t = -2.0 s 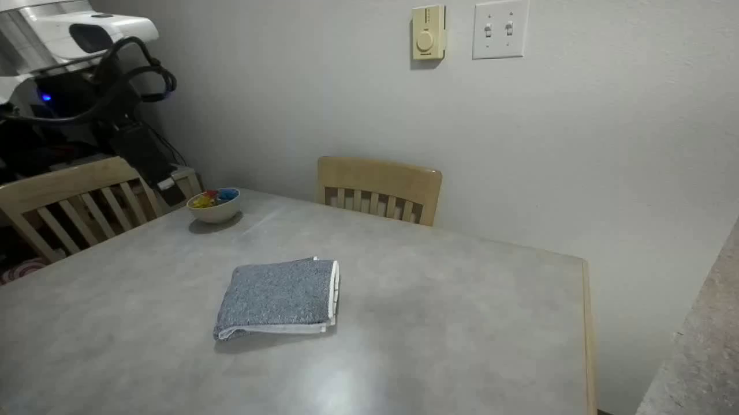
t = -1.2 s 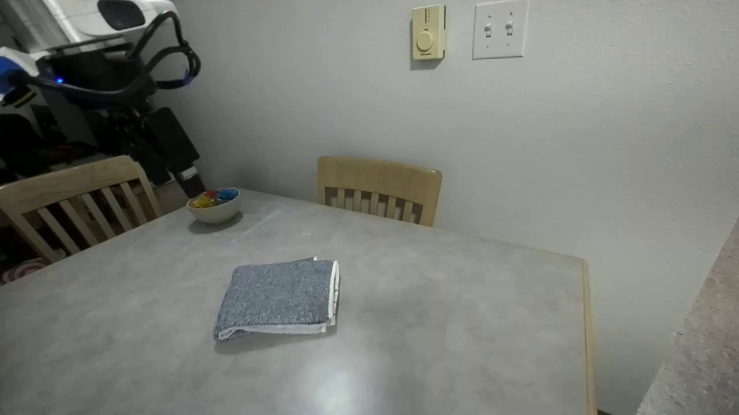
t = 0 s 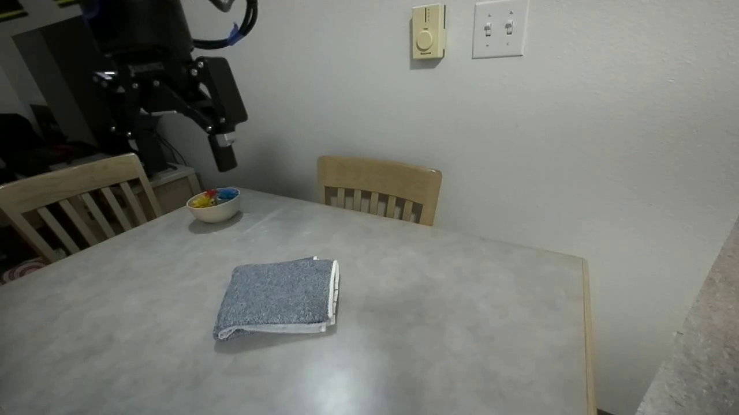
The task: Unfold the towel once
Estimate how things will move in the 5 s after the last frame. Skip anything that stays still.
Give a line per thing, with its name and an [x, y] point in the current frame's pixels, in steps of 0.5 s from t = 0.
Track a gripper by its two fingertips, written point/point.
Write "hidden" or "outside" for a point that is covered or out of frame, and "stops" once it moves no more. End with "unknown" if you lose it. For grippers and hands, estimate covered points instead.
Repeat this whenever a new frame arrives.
gripper: [225, 166]/[161, 169] [270, 168]/[200, 170] [317, 197]/[256, 196] [333, 201]/[273, 201] [340, 207]/[284, 208] [330, 244]/[277, 239] [333, 273]/[281, 264] [333, 266]/[283, 258] [335, 279]/[287, 268] [337, 292]/[291, 280] [337, 299]/[292, 285]

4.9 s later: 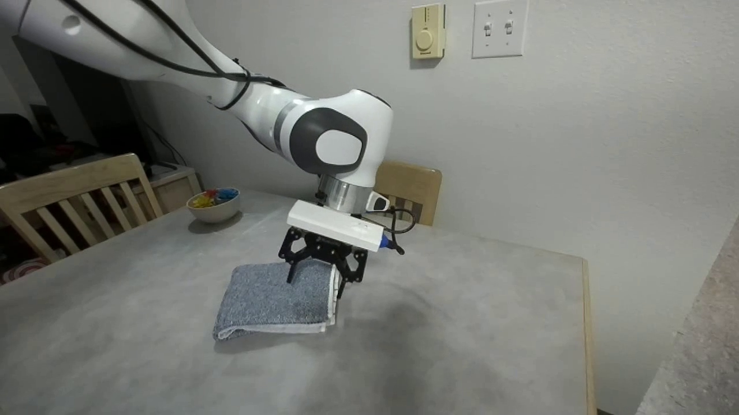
blue-grey striped towel: [278, 299] [278, 299] [278, 299] [278, 299] [278, 299] [278, 299] [278, 299] [278, 298] [280, 294] [289, 287] [294, 280]
gripper: [337, 298]/[292, 285] [338, 306]/[292, 293] [340, 304]/[295, 293] [347, 288]/[305, 281] [341, 290]/[300, 280] [331, 293]/[290, 280] [333, 298]/[293, 286] [330, 296]/[301, 288] [323, 293]/[316, 291] [336, 283]/[332, 282] [334, 280]/[330, 279]

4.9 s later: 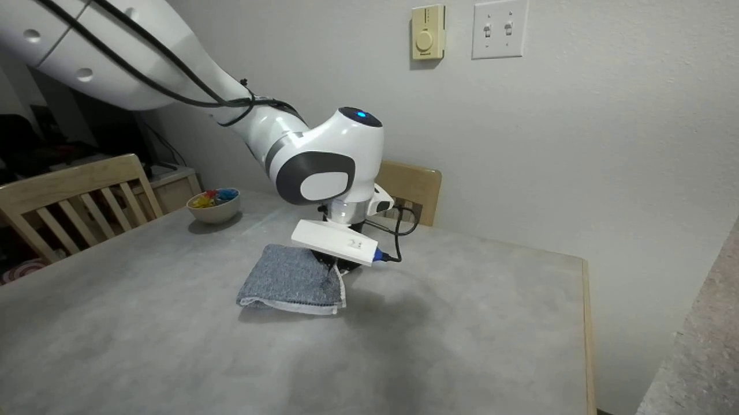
blue-grey striped towel: [296, 280] [284, 278] [273, 277] [267, 274] [270, 276] [273, 278] [274, 281] stops
gripper: [336, 280]/[332, 279] [316, 278]/[312, 277] [299, 268]/[294, 267] [300, 259]/[296, 258] [306, 259]/[302, 259] [310, 275]/[306, 273] [315, 284]/[309, 281] [336, 289]/[310, 278] [347, 284]/[309, 269] [348, 283]/[311, 267] [339, 286]/[316, 276]

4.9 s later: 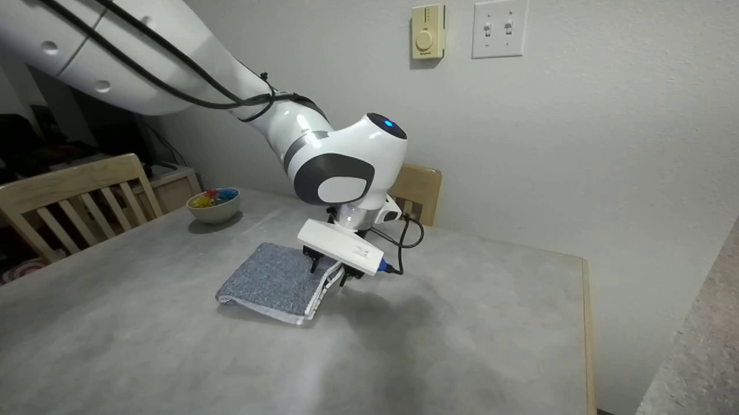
blue-grey striped towel: [278, 282] [278, 282] [278, 282] [277, 281] [264, 280] [259, 276] [254, 272] [248, 269] [241, 267] [229, 259] [227, 246]
gripper: [342, 286]/[314, 274] [330, 283]/[323, 280] [324, 281]/[323, 280] [308, 273]/[307, 272] [289, 267]/[288, 267] [277, 254]/[275, 254] [261, 236]/[260, 236] [241, 243]/[240, 243] [223, 249]/[222, 249] [209, 250]/[208, 250] [211, 236]/[210, 236]

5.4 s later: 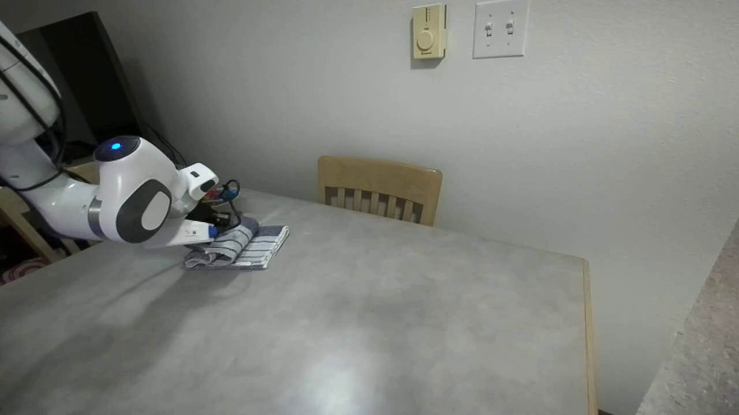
blue-grey striped towel: [234, 246] [263, 251] [262, 249] [253, 244] [243, 237] [235, 239] [229, 250] [233, 254] [236, 254] [230, 252] [222, 250]
gripper: [221, 234]/[220, 234] [258, 232]/[258, 231] [254, 225]/[254, 225] [234, 211]/[233, 210] [209, 195]/[208, 195] [184, 209]/[183, 210] [162, 239]/[161, 239] [169, 264]/[168, 264] [175, 261]/[173, 262] [168, 259]/[167, 259] [154, 246]/[153, 246]

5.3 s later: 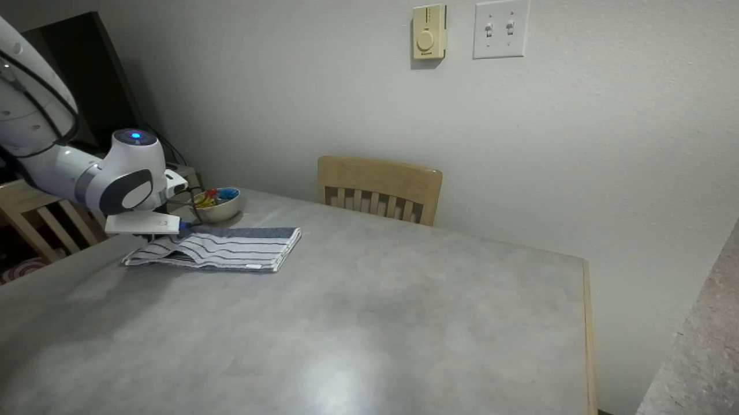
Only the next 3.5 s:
blue-grey striped towel: [216, 249] [231, 249] [253, 250] stops
gripper: [160, 242]/[154, 242] [176, 239]/[150, 239] [197, 239]/[161, 239] [198, 243]/[162, 243] [177, 239]/[138, 240] [160, 217]/[118, 220] [153, 206]/[110, 211] [150, 208]/[107, 213]

